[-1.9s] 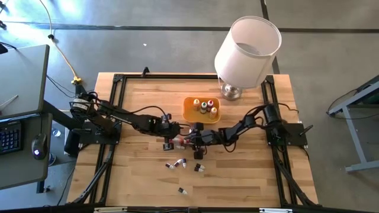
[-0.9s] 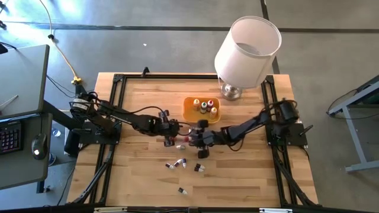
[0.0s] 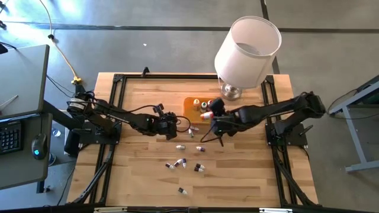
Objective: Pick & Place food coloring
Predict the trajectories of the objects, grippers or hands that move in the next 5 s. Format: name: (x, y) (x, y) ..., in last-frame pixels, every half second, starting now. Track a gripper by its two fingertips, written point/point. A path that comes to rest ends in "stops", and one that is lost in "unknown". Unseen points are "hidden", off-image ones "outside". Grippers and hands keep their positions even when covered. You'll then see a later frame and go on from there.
small purple food coloring bottle: (201, 149) (201, 149) (201, 149) (201, 149) (201, 149) (201, 149) (201, 149) (201, 149) (198, 138) (196, 121) (196, 116)
robot's left gripper: (173, 117)/(173, 117) (173, 116)/(173, 116) (173, 116)/(173, 116) (173, 116)/(173, 116) (173, 116)/(173, 116) (174, 118)/(174, 118) (164, 125)/(164, 125) (165, 130)/(165, 130) stops
robot's right gripper: (217, 116)/(215, 112) (215, 113)/(211, 112) (217, 117)/(213, 117) (219, 118)/(213, 117) (217, 115)/(211, 114) (214, 140)/(212, 135) (198, 153)/(198, 147) (201, 151)/(201, 146) (197, 148)/(197, 146) (193, 117)/(194, 114) (192, 117)/(194, 112)

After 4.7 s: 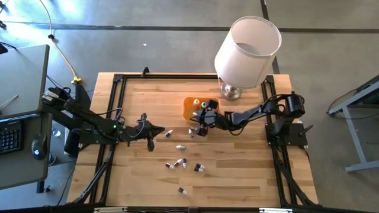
small dark food coloring bottle: (169, 134) (169, 134) (170, 134) (170, 134) (180, 126) (190, 119) (198, 113) stops
robot's left gripper: (165, 129)/(165, 129) (164, 128)/(165, 132) (165, 130)/(167, 134) (168, 133)/(171, 137) (174, 130)/(174, 132) (193, 117)/(194, 119) (196, 112)/(197, 117) (177, 112)/(178, 117) (168, 148)/(167, 152) (169, 165)/(167, 169) (171, 163)/(169, 168)
robot's right gripper: (194, 117)/(195, 114) (191, 117)/(193, 112) (193, 124)/(194, 118) (194, 123)/(196, 117) (194, 125)/(196, 119) (210, 123)/(212, 118) (210, 133)/(211, 128) (199, 143)/(200, 137) (197, 150)/(197, 145) stops

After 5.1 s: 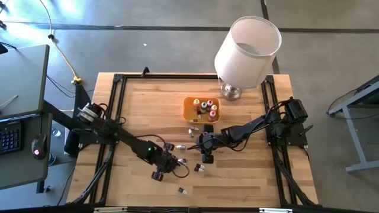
robot's left gripper: (172, 162)/(170, 167) (175, 158)/(174, 159) (191, 123)/(190, 125) (193, 105)/(192, 111) (191, 100)/(192, 106) (193, 105)/(193, 110) (191, 136)/(190, 141) (182, 185)/(178, 190) (181, 183)/(178, 189) (182, 181)/(179, 187) (182, 187)/(178, 192)
robot's right gripper: (196, 149)/(196, 143) (196, 149)/(196, 144) (207, 158)/(207, 153) (208, 157)/(208, 152) (198, 160)/(198, 155) (201, 166)/(202, 160) (201, 169)/(202, 164) (201, 166)/(201, 161) (200, 165)/(199, 160) (197, 163)/(196, 158) (197, 161)/(196, 157)

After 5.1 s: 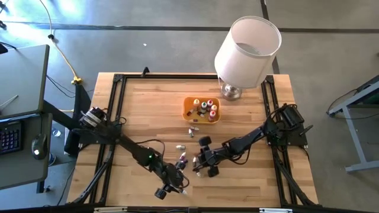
small dark food coloring bottle: (182, 191) (182, 191) (182, 191) hidden hidden hidden hidden hidden hidden (189, 111) (189, 111)
robot's left gripper: (183, 187)/(179, 193) (185, 188)/(182, 193) (186, 187)/(183, 193) (187, 187)/(186, 189) (192, 149)/(192, 151) (195, 109)/(196, 112) (196, 112)/(196, 114) (195, 109)/(196, 112) (195, 109)/(196, 113) (177, 108)/(178, 112) (159, 121)/(161, 125)
robot's right gripper: (197, 161)/(196, 157) (198, 159)/(197, 154) (197, 159)/(197, 155) (198, 159)/(197, 154) (208, 161)/(208, 157) (212, 165)/(212, 161) (209, 165)/(209, 161) (202, 167)/(202, 163) (199, 174)/(199, 170) (194, 173)/(194, 169) (191, 166)/(191, 161)

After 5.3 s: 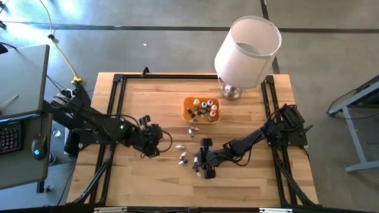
small dark green food coloring bottle: (196, 162) (196, 162) (196, 162) (195, 162) (195, 162) hidden hidden hidden (200, 117) stops
robot's right gripper: (194, 164)/(194, 157) (198, 167)/(194, 160) (198, 168)/(193, 163) (198, 167)/(193, 162) (193, 163)/(191, 161) (188, 127)/(188, 124) (195, 113)/(195, 109) (190, 143)/(188, 138) (195, 181)/(193, 175) (195, 176)/(193, 171) (193, 171)/(191, 166)

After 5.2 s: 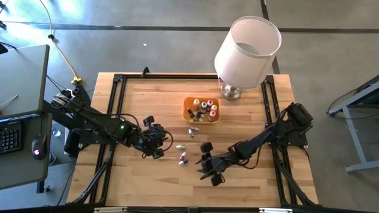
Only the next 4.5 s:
small dark food coloring bottle: hidden hidden (205, 169) hidden hidden hidden hidden (193, 117) stops
robot's left gripper: (167, 133)/(168, 137) (167, 133)/(168, 137) (168, 134)/(169, 138) (168, 134)/(170, 138) (168, 134)/(169, 138) (168, 135)/(169, 139) (177, 150)/(178, 154) (181, 148)/(181, 151) (182, 143)/(182, 147) (183, 144)/(183, 147)
robot's right gripper: (197, 169)/(195, 163) (203, 169)/(203, 164) (205, 171)/(205, 165) (201, 168)/(201, 165) (193, 123)/(194, 120) (192, 114)/(192, 110) (191, 119)/(193, 113) (195, 145)/(194, 139) (194, 142)/(194, 136) (197, 135)/(197, 129)

